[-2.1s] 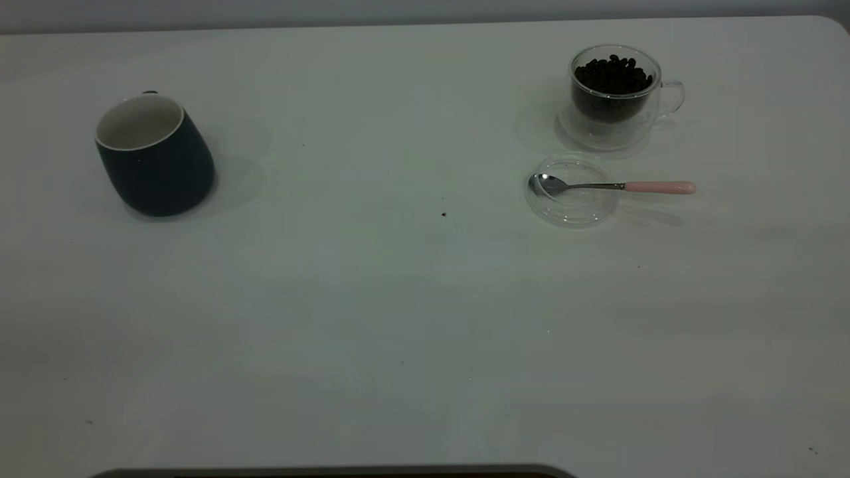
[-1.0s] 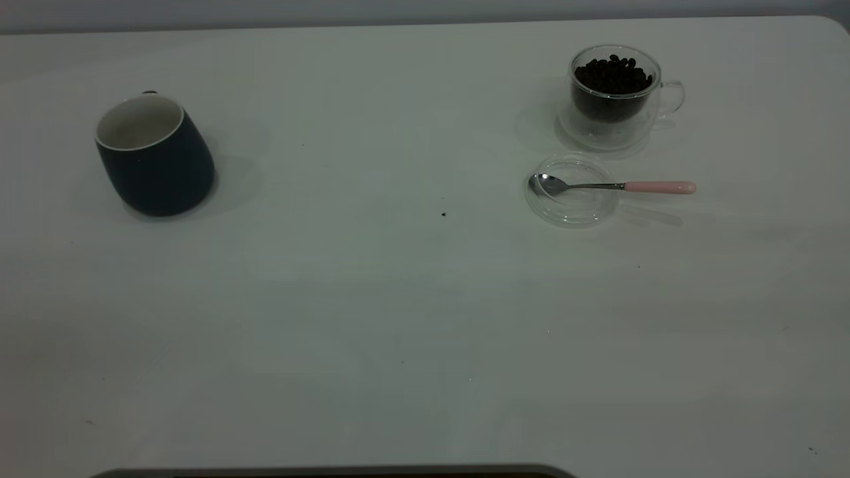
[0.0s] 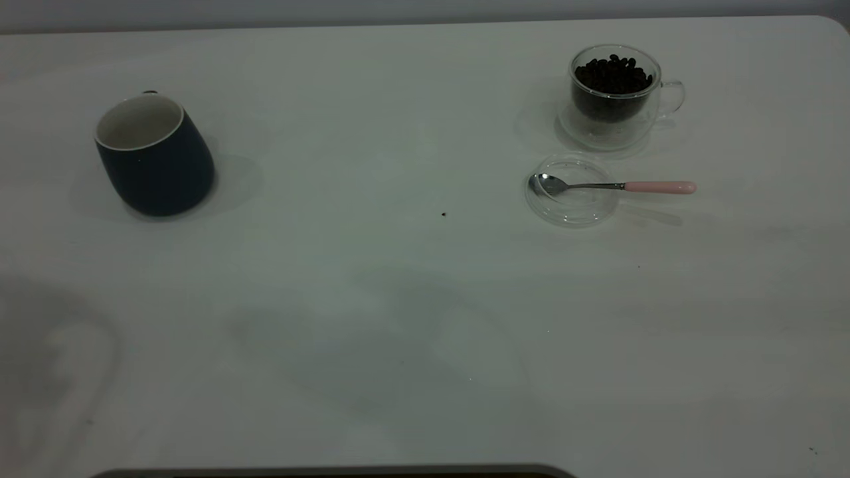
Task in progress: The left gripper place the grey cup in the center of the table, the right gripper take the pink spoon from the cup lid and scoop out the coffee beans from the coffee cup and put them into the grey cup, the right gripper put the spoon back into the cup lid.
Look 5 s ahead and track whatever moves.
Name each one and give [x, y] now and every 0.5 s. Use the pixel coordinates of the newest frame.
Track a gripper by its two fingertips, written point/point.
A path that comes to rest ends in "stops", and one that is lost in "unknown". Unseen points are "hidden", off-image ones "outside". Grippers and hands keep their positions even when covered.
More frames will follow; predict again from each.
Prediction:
dark grey cup: [155, 154] [155, 154] [162, 153] [174, 151] [260, 145] [332, 139] stops
robot's left gripper: outside outside outside [105, 111]/[104, 162] [234, 97]/[237, 150] [331, 101]/[337, 156] outside outside outside outside outside

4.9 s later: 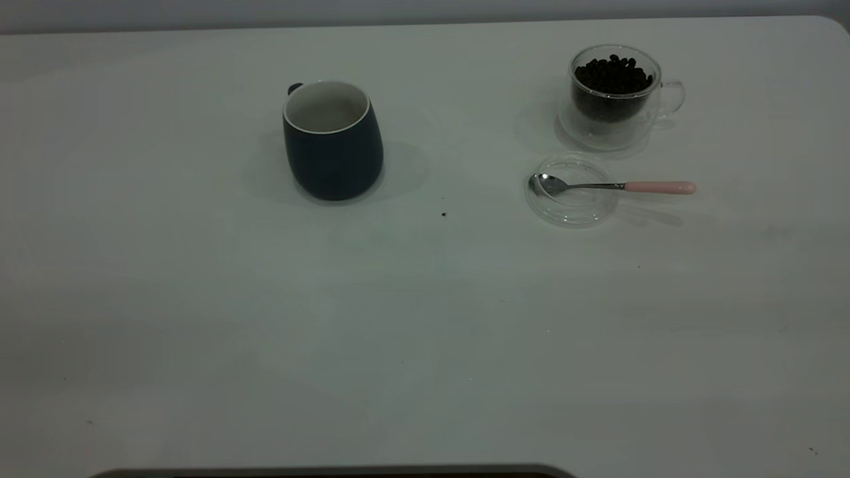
robot's right gripper: outside outside outside outside outside outside outside outside outside [798, 19]/[835, 72] [738, 109]/[766, 158]

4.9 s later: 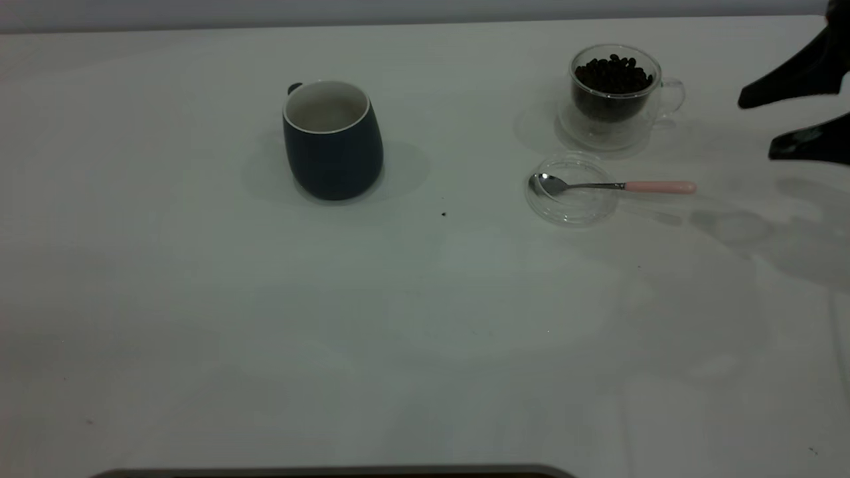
pink-handled spoon: [611, 186] [611, 186] [611, 186] [605, 184] [600, 181] [596, 176] [588, 165] [607, 117] [667, 57] [699, 49] [693, 63]
clear glass lid: [571, 191] [571, 191] [571, 191] [566, 188] [560, 186] [555, 185] [541, 185] [533, 183] stops
robot's right gripper: [744, 100]/[773, 149] [712, 153]/[735, 201] [667, 159]/[691, 203] [646, 159]/[670, 200] [640, 168]/[661, 200] [639, 163]/[655, 188] [636, 159]/[640, 167] [666, 108]/[670, 117] [728, 13]/[734, 20] [755, 33]/[763, 38] [739, 56]/[746, 60]

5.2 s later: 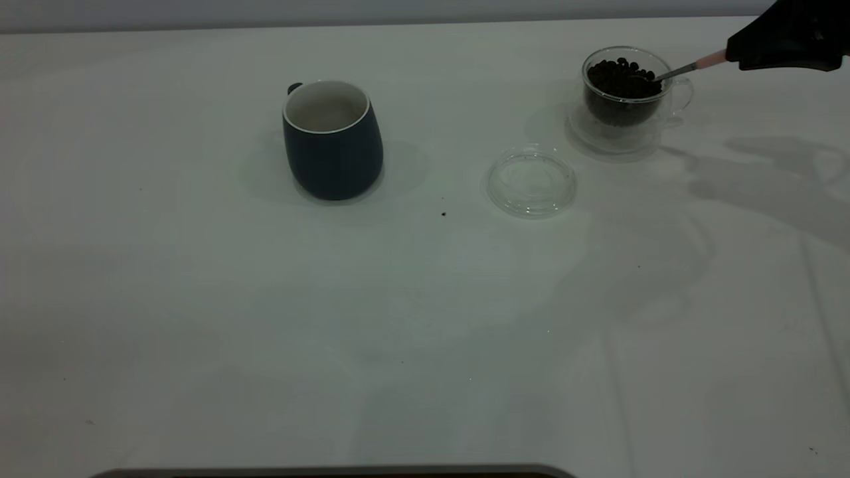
pink-handled spoon: [687, 69] [676, 69] [675, 78] [686, 75] [698, 60] [671, 48] [604, 46] [498, 58] [441, 65] [415, 78] [437, 63]
robot's right gripper: [732, 52]/[740, 58] [726, 58]/[732, 65] [728, 74]/[731, 83] [745, 71]/[747, 80] [763, 61]/[764, 71] [757, 50]/[756, 61] [663, 47]/[663, 58] [563, 50]/[564, 62] [501, 47]/[505, 58] [471, 63]/[475, 73] [453, 68]/[458, 75]

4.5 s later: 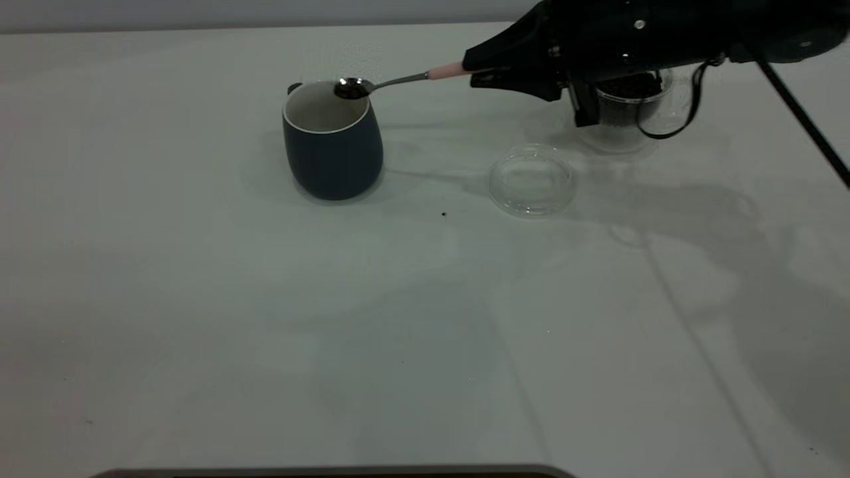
pink-handled spoon: [414, 78] [438, 62] [461, 46] [484, 30] [548, 99] [597, 159] [582, 165] [571, 167] [566, 173] stops
robot's right gripper: [469, 63]/[473, 73] [453, 68]/[458, 75] [452, 67]/[457, 70] [552, 19]/[557, 28] [676, 116]/[680, 126] [655, 156]/[657, 165] [632, 164]/[636, 173] [613, 161]/[617, 170] [607, 148]/[625, 181] [625, 161]/[658, 202] [765, 16]/[821, 49]

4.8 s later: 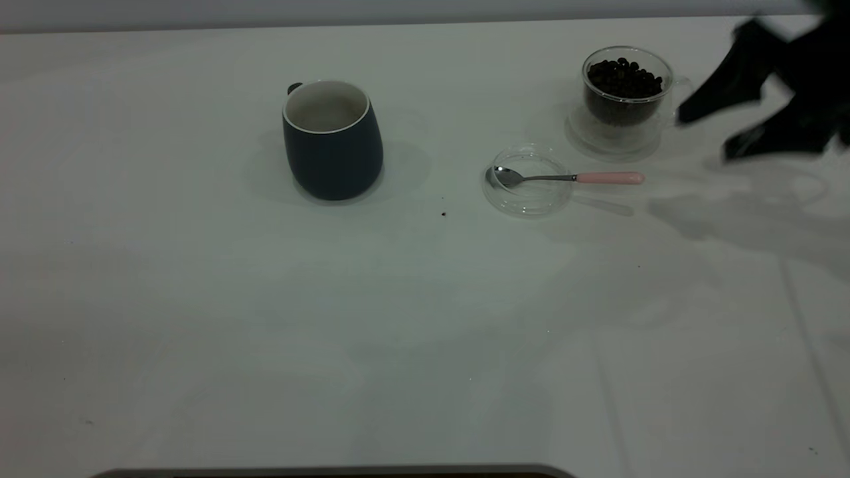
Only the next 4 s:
robot's right gripper: [681, 117]/[724, 153] outside outside outside outside outside outside outside outside

